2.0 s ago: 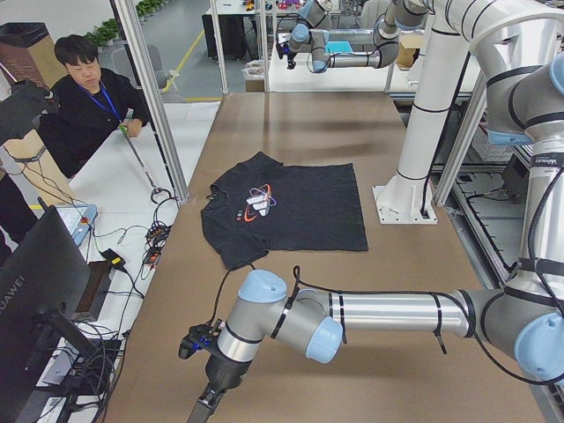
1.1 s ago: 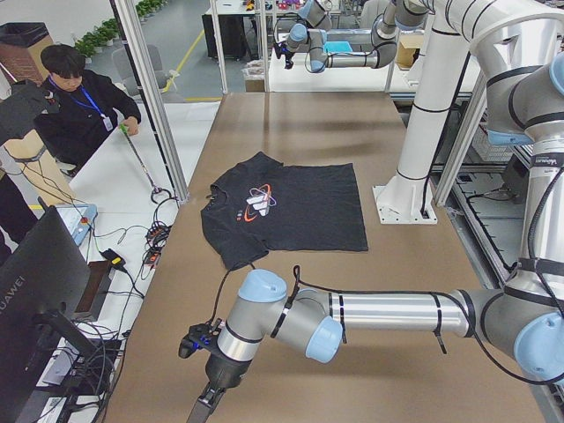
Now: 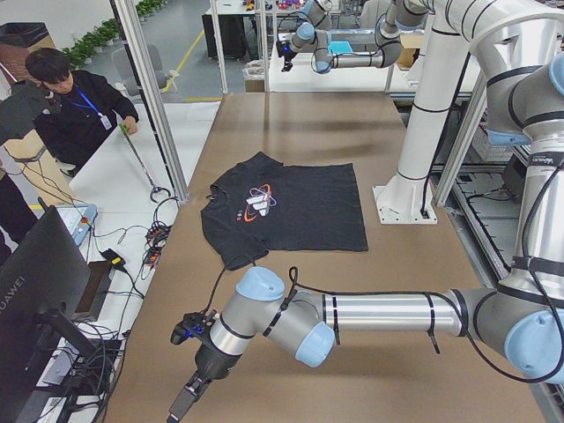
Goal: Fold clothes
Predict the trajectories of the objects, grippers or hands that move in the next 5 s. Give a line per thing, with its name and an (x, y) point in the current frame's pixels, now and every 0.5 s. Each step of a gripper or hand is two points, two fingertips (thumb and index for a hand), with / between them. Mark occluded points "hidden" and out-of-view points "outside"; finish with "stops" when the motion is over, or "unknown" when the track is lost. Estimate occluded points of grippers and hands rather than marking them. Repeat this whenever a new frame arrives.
left gripper: (168, 421)/(174, 421) (171, 381)/(176, 384) (179, 345)/(184, 349) (197, 317)/(202, 320) (215, 290)/(219, 292) (225, 272)/(229, 274) (226, 266)/(230, 268) (228, 260)/(231, 262) (234, 245)/(236, 246) (244, 225)/(247, 227) (255, 206)/(258, 208)
right gripper: (282, 71)/(288, 71) (277, 83)/(282, 83) (273, 94)/(278, 94) (271, 105)/(277, 105) (270, 116)/(276, 116) (269, 123)/(275, 122) stops

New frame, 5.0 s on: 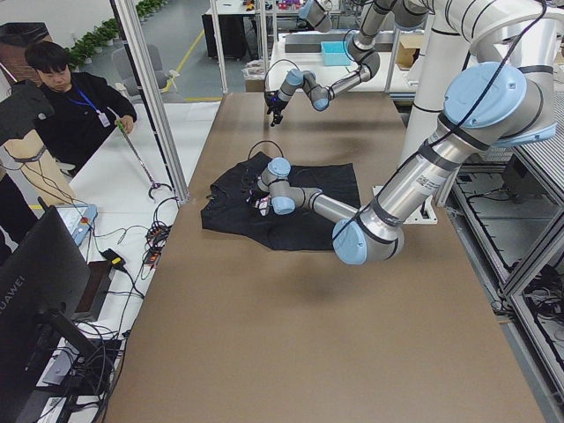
left gripper: (256, 205)/(258, 207) (257, 207)/(260, 209) (258, 208)/(262, 210) (259, 210)/(263, 211) (259, 210)/(264, 212) (260, 211)/(265, 212) (260, 211)/(265, 212) (255, 211)/(260, 213) (249, 213)/(254, 215) (246, 218)/(251, 221) (245, 218)/(250, 221)
right gripper: (271, 126)/(278, 124) (267, 133)/(273, 132) (263, 141)/(269, 140) (259, 148)/(264, 147) (257, 152)/(262, 152) (256, 156)/(261, 156) (256, 154)/(259, 155) (253, 149)/(256, 150) (249, 151)/(252, 152) (245, 169)/(248, 169) (249, 176)/(252, 177)

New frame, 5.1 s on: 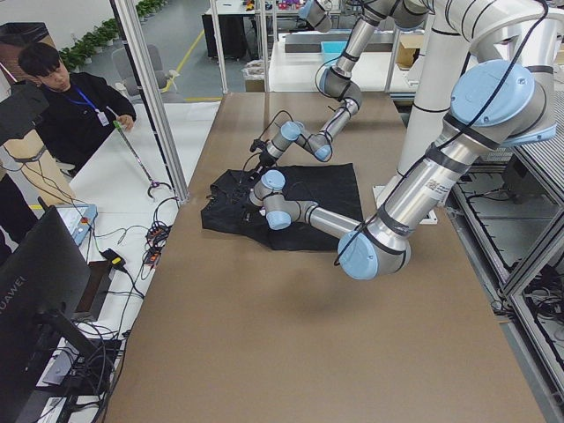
left gripper: (244, 218)/(249, 220) (246, 213)/(251, 216) (284, 218)/(291, 219) (332, 225)/(340, 225) (346, 234)/(354, 235) (355, 244)/(363, 246) (365, 253)/(372, 257) (367, 253)/(374, 257) (367, 250)/(372, 254) (367, 249)/(371, 252) (367, 248)/(370, 250)
right gripper: (250, 178)/(254, 179) (262, 169)/(267, 170) (291, 165)/(296, 166) (323, 162)/(329, 162) (331, 161)/(337, 161) (336, 159)/(342, 159) (341, 157)/(347, 157) (342, 157)/(348, 157) (342, 157)/(348, 157) (341, 159)/(347, 159) (339, 162)/(345, 163)
hand on the right: (118, 122)/(125, 130) (69, 89)/(68, 83) (59, 82)/(56, 73) (58, 82)/(55, 72) (59, 82)/(55, 69) (60, 82)/(56, 67) (61, 82)/(57, 65) (73, 90)/(71, 80) (88, 99)/(89, 100) (103, 111)/(106, 117) (118, 123)/(123, 131)

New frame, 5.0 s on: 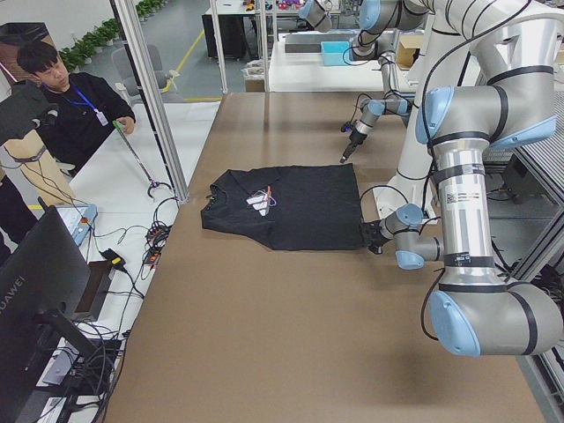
black printed T-shirt: (285, 207) (285, 207) (285, 207) (285, 207) (285, 206) (280, 204) (274, 201) (284, 198) (306, 194) (312, 199) (318, 204)
left gripper: (367, 248)/(370, 249) (367, 248)/(370, 249) (367, 248)/(370, 249) (366, 244)/(369, 246) (365, 239)/(369, 241) (355, 223)/(358, 225) (340, 203)/(343, 204) (350, 190)/(353, 191) (376, 185)/(379, 186) (363, 193)/(367, 193) (350, 201)/(354, 201)
right gripper: (339, 162)/(345, 163) (344, 163)/(348, 164) (348, 164)/(352, 165) (349, 163)/(352, 163) (349, 161)/(352, 162) (341, 152)/(343, 153) (329, 140)/(331, 140) (340, 131)/(343, 132) (366, 127)/(369, 127) (356, 130)/(359, 130) (346, 133)/(349, 133)
hand on the left: outside outside outside outside (91, 155)/(88, 161) (78, 132)/(80, 135) (59, 100)/(67, 97) (64, 97)/(73, 96) (87, 116)/(92, 123) outside outside

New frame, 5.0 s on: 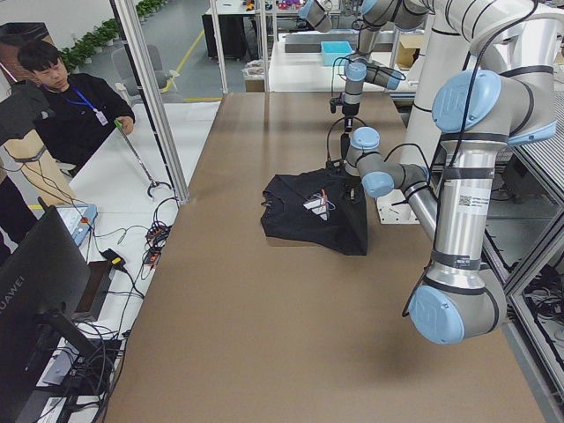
black printed T-shirt: (318, 204) (313, 206) (308, 208) (304, 209) (301, 211) (299, 212) (299, 212) stops
left gripper: (350, 201)/(353, 201) (327, 205)/(330, 205) (306, 215)/(309, 215) (286, 228)/(290, 229) (267, 241)/(271, 242) (263, 245)/(269, 246) (276, 250)/(283, 252) (306, 260)/(312, 262) (322, 264)/(327, 266) (321, 263)/(326, 265) (311, 260)/(315, 262)
right gripper: (345, 133)/(348, 133) (325, 137)/(327, 137) (310, 143)/(312, 143) (300, 151)/(302, 151) (290, 159)/(292, 160) (287, 163)/(291, 164) stops

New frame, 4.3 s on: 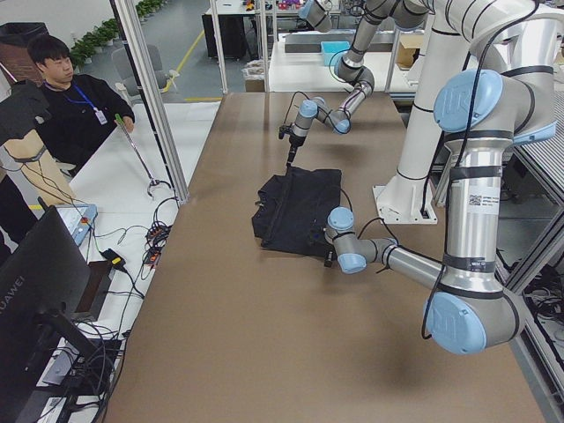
black printed T-shirt: (299, 212) (296, 213) (293, 213) (283, 213) (273, 212) (267, 211) (261, 210) stops
left gripper: (325, 264)/(330, 266) (315, 262)/(319, 263) (305, 259)/(308, 260) (268, 251)/(271, 252) (232, 241)/(236, 242) (217, 232)/(221, 234) (202, 223)/(205, 225) (198, 226)/(201, 228) (197, 233)/(201, 234) stops
right gripper: (286, 166)/(291, 166) (286, 166)/(291, 166) (286, 166)/(291, 166) (286, 166)/(291, 166) (286, 166)/(291, 166) (286, 166)/(290, 166) (286, 166)/(290, 166) (280, 173)/(285, 173) (273, 181)/(278, 182) (274, 190)/(279, 191) (275, 188)/(280, 189)

